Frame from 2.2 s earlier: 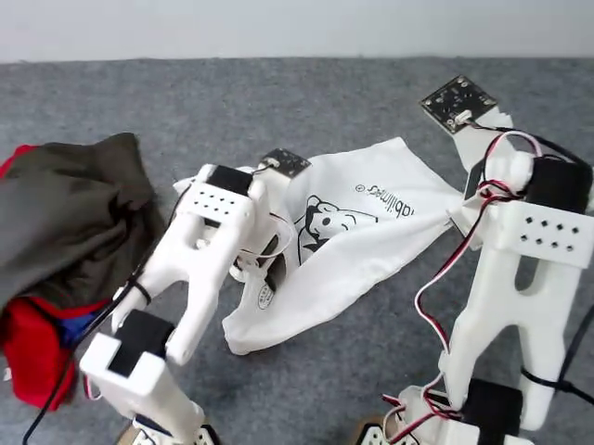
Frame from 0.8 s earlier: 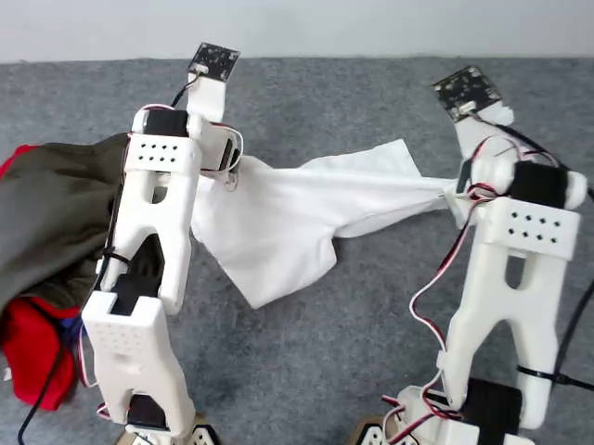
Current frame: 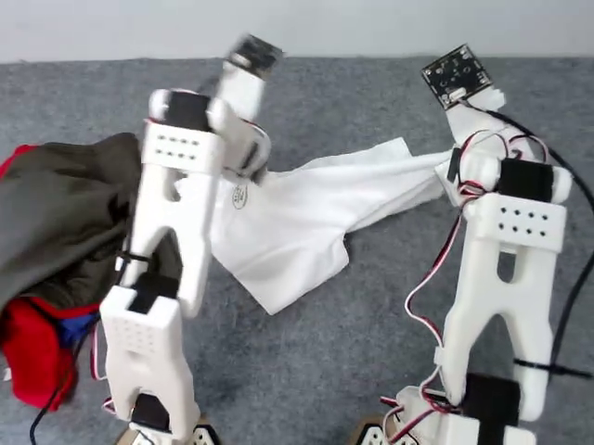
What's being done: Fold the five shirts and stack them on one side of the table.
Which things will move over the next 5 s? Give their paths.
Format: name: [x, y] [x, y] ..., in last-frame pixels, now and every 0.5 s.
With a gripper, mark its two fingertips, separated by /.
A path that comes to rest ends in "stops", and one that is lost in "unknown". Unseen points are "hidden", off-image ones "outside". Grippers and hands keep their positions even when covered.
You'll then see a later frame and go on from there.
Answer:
white shirt with cartoon print: [306, 211] [306, 211] [306, 206] [306, 200] [306, 202] [306, 204] [308, 195] [318, 176] [298, 183] [294, 204] [296, 228]
left gripper: [258, 184]/[233, 178] [271, 271]/[250, 258] [273, 235]/[252, 225] [275, 200]/[253, 192] [286, 263]/[263, 248] [282, 281]/[268, 272] [271, 231]/[263, 226] [181, 118]/[173, 116] [38, 84]/[30, 83] [55, 78]/[47, 77] [113, 74]/[105, 72]
right gripper: [460, 170]/[467, 165] [459, 171]/[465, 166] [458, 170]/[465, 165] [458, 170]/[464, 165] [454, 182]/[460, 178] [452, 188]/[459, 184] [461, 179]/[467, 174] [517, 143]/[527, 140] [554, 149]/[567, 148] [533, 159]/[545, 157] [500, 166]/[510, 163]

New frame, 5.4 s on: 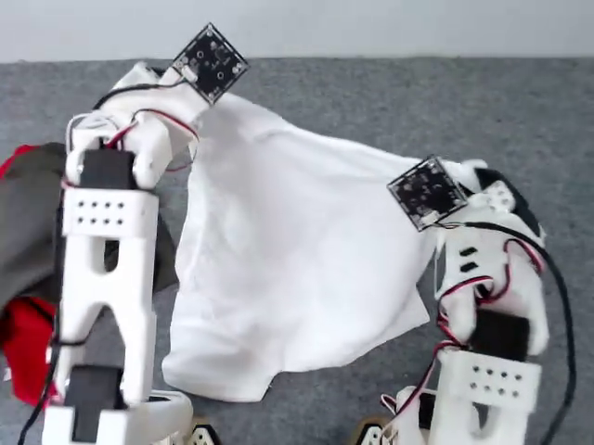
white shirt with cartoon print: [297, 247] [298, 227] [300, 207] [298, 211] [296, 228] [301, 206] [313, 185] [322, 185] [309, 232] [315, 233] [320, 222]
left gripper: [161, 70]/[152, 68] [166, 56]/[158, 53] [172, 42]/[163, 39] [174, 70]/[165, 68] [178, 129]/[170, 127] [167, 66]/[159, 64] [131, 16]/[118, 15] [100, 2]/[81, 0] [158, 22]/[143, 12] [220, 47]/[211, 41] [222, 47]/[214, 41]
right gripper: [473, 172]/[482, 168] [465, 138]/[474, 133] [457, 103]/[466, 99] [436, 111]/[444, 107] [423, 153]/[430, 148] [472, 135]/[480, 130] [532, 163]/[544, 160] [575, 213]/[590, 211] [543, 191]/[553, 187] [493, 157]/[501, 151] [477, 120]/[485, 115]

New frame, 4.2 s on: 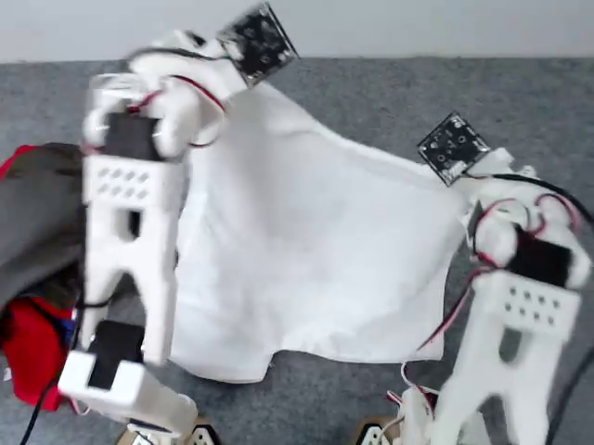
white shirt with cartoon print: [306, 241] [320, 227] [320, 218] [317, 248] [316, 264] [317, 271] stops
left gripper: [202, 43]/[192, 37] [232, 49]/[224, 44] [215, 45]/[207, 40] [197, 139]/[190, 134] [198, 264]/[192, 260] [205, 326]/[198, 321] [204, 345]/[196, 335] [211, 344]/[194, 324] [218, 301]/[201, 283] [224, 280]/[206, 267] [181, 279]/[161, 271]
right gripper: [498, 190]/[507, 185] [489, 134]/[497, 129] [469, 110]/[477, 106] [456, 184]/[463, 179] [448, 253]/[455, 248] [450, 292]/[457, 287] [451, 301]/[460, 294] [456, 302]/[473, 286] [465, 257]/[486, 242] [433, 240]/[456, 230] [401, 245]/[423, 235]

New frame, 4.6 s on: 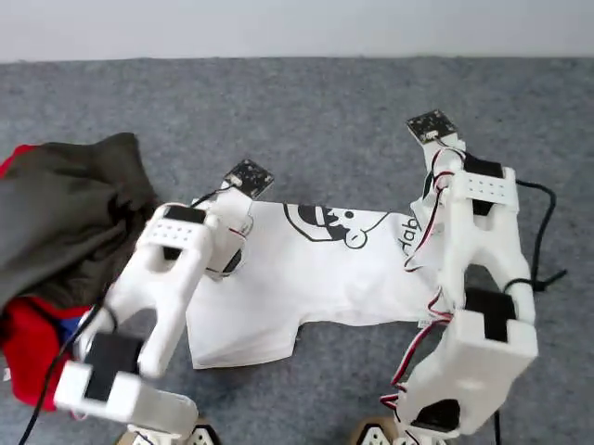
left gripper: [226, 275]/[207, 264] [170, 280]/[150, 273] [115, 285]/[92, 282] [71, 289]/[46, 289] outside outside outside outside outside outside outside
right gripper: [427, 236]/[450, 228] [394, 247]/[416, 237] [362, 258]/[383, 247] [328, 274]/[346, 261] [289, 308]/[302, 297] [250, 342]/[257, 332] [216, 360]/[219, 351] [206, 312]/[209, 305] [236, 253]/[240, 244] [244, 254]/[251, 238] [268, 282]/[278, 273]

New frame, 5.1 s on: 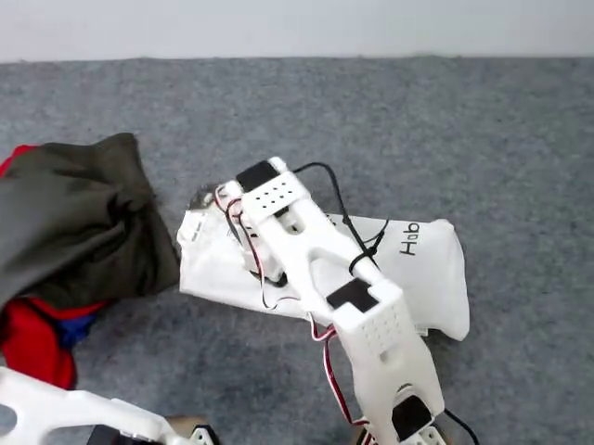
white shirt with cartoon print: [322, 269] [322, 269] [322, 269] [322, 269] [331, 269] [367, 271] [387, 272] [353, 268] [332, 264] stops
right gripper: [273, 287]/[283, 280] [326, 280]/[341, 274] [380, 272]/[399, 267] [411, 270]/[429, 267] [425, 275]/[435, 273] [472, 272]/[480, 272] [476, 257]/[483, 256] [390, 228]/[397, 223] [314, 228]/[320, 222] [304, 225]/[312, 217] [315, 230]/[326, 220]

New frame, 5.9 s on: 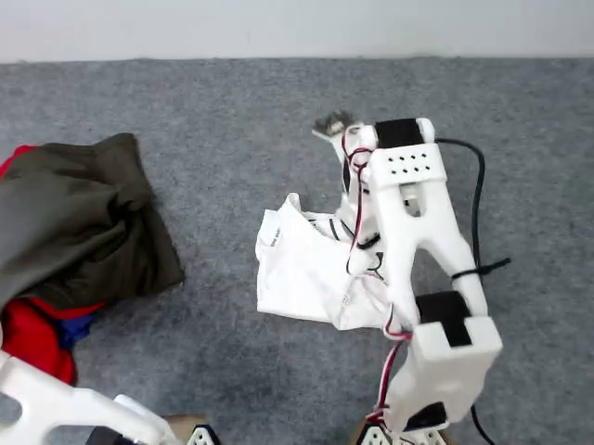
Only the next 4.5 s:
right gripper: [361, 248]/[379, 236] [273, 295]/[285, 285] [283, 275]/[296, 264] [265, 315]/[276, 306] [265, 321]/[274, 313] [271, 314]/[280, 307] [272, 314]/[280, 307] [260, 314]/[270, 305] [256, 329]/[267, 320] [263, 318]/[276, 307]

